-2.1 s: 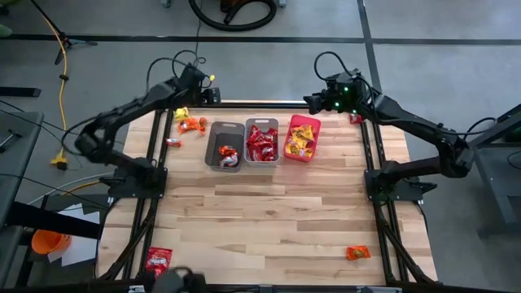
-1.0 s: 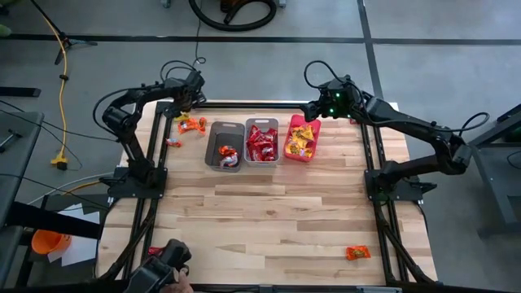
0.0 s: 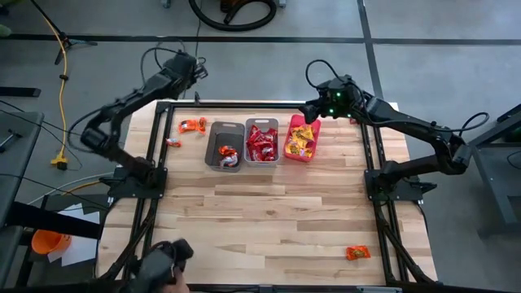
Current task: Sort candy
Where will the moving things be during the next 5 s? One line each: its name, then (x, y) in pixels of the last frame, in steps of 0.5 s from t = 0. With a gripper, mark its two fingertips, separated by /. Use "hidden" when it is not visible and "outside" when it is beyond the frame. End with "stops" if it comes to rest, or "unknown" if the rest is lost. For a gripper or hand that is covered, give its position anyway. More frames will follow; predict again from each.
yellow wrapped candy: hidden hidden hidden (263, 143) (281, 142) (300, 140) stops
robot's left gripper: (189, 78)/(189, 78) (243, 101)/(243, 101) (251, 135)/(251, 135) (261, 147)/(261, 147) (305, 142)/(305, 142) (303, 134)/(306, 139) (285, 126)/(289, 135) (258, 154)/(261, 163) (178, 213)/(183, 223) (157, 249)/(164, 259) (161, 252)/(167, 262)
robot's right gripper: (298, 108)/(306, 104) (289, 118)/(292, 111) (289, 143)/(286, 136) (290, 152)/(286, 144) (308, 144)/(301, 133) (307, 145)/(302, 135) (306, 134)/(302, 126) (305, 139)/(302, 131) (298, 140)/(297, 132) (291, 144)/(290, 136) (289, 144)/(289, 137)

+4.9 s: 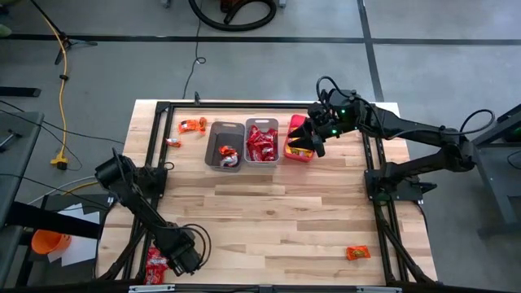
red candy packet: (159, 259) (160, 257) (212, 192) (243, 155) (259, 136) (265, 135) stops
robot's left gripper: (160, 251)/(167, 261) (170, 253)/(170, 253) (215, 198)/(215, 198) (256, 143)/(256, 143) (261, 139)/(262, 140) (259, 131)/(262, 138) (239, 136)/(236, 146) (236, 132)/(236, 144) stops
robot's right gripper: (289, 144)/(289, 137) (289, 145)/(289, 137) (289, 144)/(289, 137) (291, 136)/(288, 129) (298, 127)/(292, 119) (298, 127)/(293, 119) (296, 139)/(291, 131) (294, 157)/(292, 150) (333, 239)/(336, 230) (350, 257)/(353, 247) (349, 256)/(352, 247)

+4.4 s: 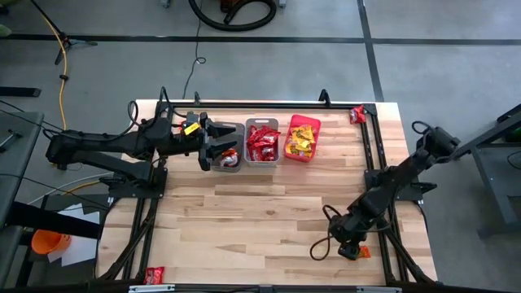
orange candy packet: (358, 252) (358, 254) (358, 255) (357, 256) (358, 257) (353, 252) (329, 225) (314, 208) stops
robot's left gripper: (236, 129)/(237, 141) (236, 129)/(237, 141) (235, 127)/(237, 138) (235, 126)/(237, 137) (235, 127)/(237, 138) (235, 128)/(237, 138) (233, 126)/(234, 136) (227, 123)/(228, 133) stops
robot's right gripper: (351, 255)/(355, 245) (349, 257)/(352, 247) (342, 243)/(343, 243) (339, 234)/(340, 231) (349, 256)/(349, 244) (350, 252)/(349, 244) (344, 237)/(344, 237) (303, 197)/(303, 197) (320, 208)/(322, 202) (310, 215)/(319, 214) (314, 211)/(318, 211)

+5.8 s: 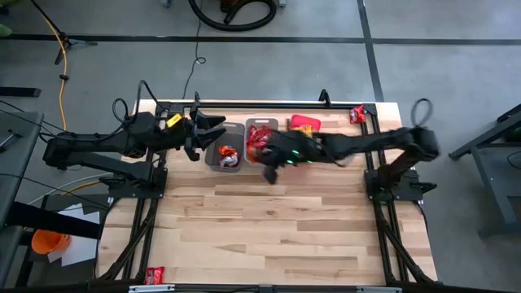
red candy packet: (155, 276) (155, 276) (155, 276) (155, 276) (155, 276) (155, 276) (155, 276) (155, 276) (157, 275) (159, 274) (189, 249)
orange candy packet: (256, 151) (224, 146) (219, 157) stops
robot's left gripper: (226, 119)/(226, 128) (218, 109)/(214, 120) (216, 108)/(213, 120) (218, 115)/(217, 127) (223, 119)/(223, 132) (240, 166)/(244, 175) (176, 241)/(182, 253) (155, 258)/(161, 270) (154, 266)/(159, 278) (158, 269)/(160, 277) (180, 252)/(180, 252)
robot's right gripper: (257, 161)/(257, 161) (224, 147)/(225, 145) (229, 145)/(233, 132) (256, 145)/(258, 131) (293, 152)/(300, 141) (313, 160)/(318, 149) (312, 162)/(316, 150) (309, 164)/(313, 152) stops

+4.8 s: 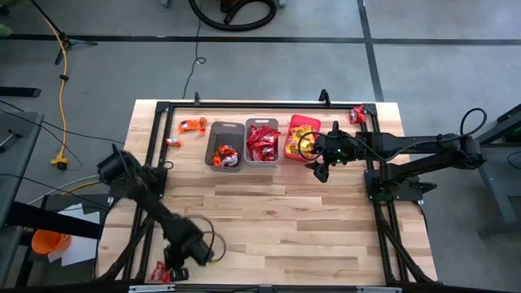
red candy packet: (160, 273) (223, 214) (249, 161) (260, 142) stops
small red wrapped candy: (357, 115) (357, 115) (357, 115) (357, 115) (357, 115) (357, 115) (357, 115) (357, 115) (357, 115) (357, 115) (348, 109)
robot's left gripper: (166, 270)/(166, 270) (234, 197)/(234, 197) (259, 130)/(259, 130) (252, 137)/(252, 137) (250, 127)/(251, 131) (251, 107)/(252, 116) (246, 116)/(245, 125) (246, 116)/(245, 124) (245, 111)/(245, 119) stops
robot's right gripper: (305, 165)/(310, 153) (301, 162)/(306, 150) (289, 152)/(292, 140) (288, 139)/(293, 127) (289, 135)/(294, 124) (289, 131)/(293, 119) (293, 119)/(301, 110) (333, 96)/(347, 95) (343, 108)/(356, 105) (348, 116)/(357, 113) (346, 112)/(346, 112)

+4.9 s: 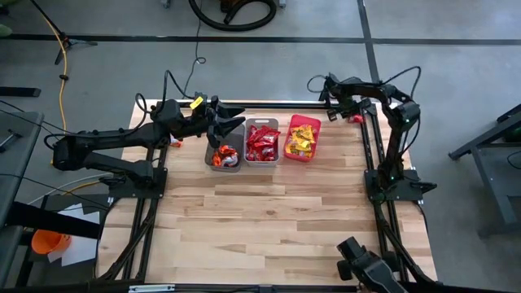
small red wrapped candy: (356, 116) (315, 85) (267, 129) (265, 123) (260, 134) stops
robot's left gripper: (245, 109)/(245, 117) (241, 104)/(241, 112) (241, 105)/(241, 112) (242, 105)/(241, 113) (242, 105)/(242, 113) (242, 105)/(242, 113) (243, 108)/(242, 115) (237, 103)/(241, 107) (198, 110)/(207, 109) (197, 127)/(205, 125) (199, 128)/(205, 126)
robot's right gripper: (349, 117)/(351, 116) (316, 88)/(316, 88) (271, 129)/(272, 129) (265, 125)/(265, 125) (262, 135)/(265, 132) (264, 127)/(269, 119) (285, 108)/(288, 98) (284, 110)/(287, 101) (284, 114)/(287, 106) stops

